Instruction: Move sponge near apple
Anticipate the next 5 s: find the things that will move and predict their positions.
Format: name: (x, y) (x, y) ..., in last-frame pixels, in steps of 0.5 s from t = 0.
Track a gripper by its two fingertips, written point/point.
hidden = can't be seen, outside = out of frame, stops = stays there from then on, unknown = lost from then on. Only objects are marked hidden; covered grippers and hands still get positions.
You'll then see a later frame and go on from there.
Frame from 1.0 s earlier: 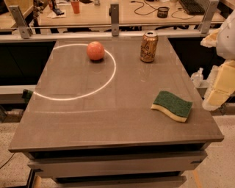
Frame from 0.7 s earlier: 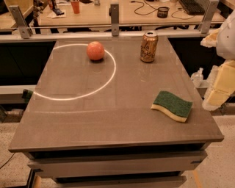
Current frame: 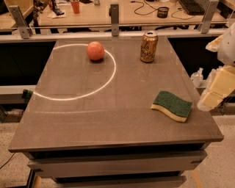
green and yellow sponge: (172, 106) (172, 106) (172, 106) (172, 106) (172, 106) (172, 106) (172, 106) (172, 106) (172, 106) (172, 95) (173, 83)
robot gripper with cream fingers: (201, 108)/(206, 48) (190, 107)/(201, 54) (181, 107)/(195, 60) (172, 108)/(188, 66) (162, 111)/(183, 70) (159, 113)/(182, 76) (159, 115)/(180, 82) (160, 116)/(177, 89) (162, 117)/(174, 96) (164, 104)/(174, 84) (166, 90)/(175, 72)

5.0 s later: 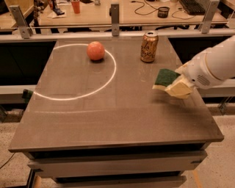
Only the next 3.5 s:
green and yellow sponge: (173, 83) (162, 69) (151, 55) (144, 55) (138, 55) (130, 53) (122, 52) (117, 51)
robot gripper with cream fingers: (166, 90)/(175, 72) (157, 75)/(165, 59) (146, 61)/(154, 46) (139, 60)/(147, 46) (132, 59)/(141, 47) (124, 57)/(133, 46) (117, 56)/(125, 45) (112, 55)/(120, 44)

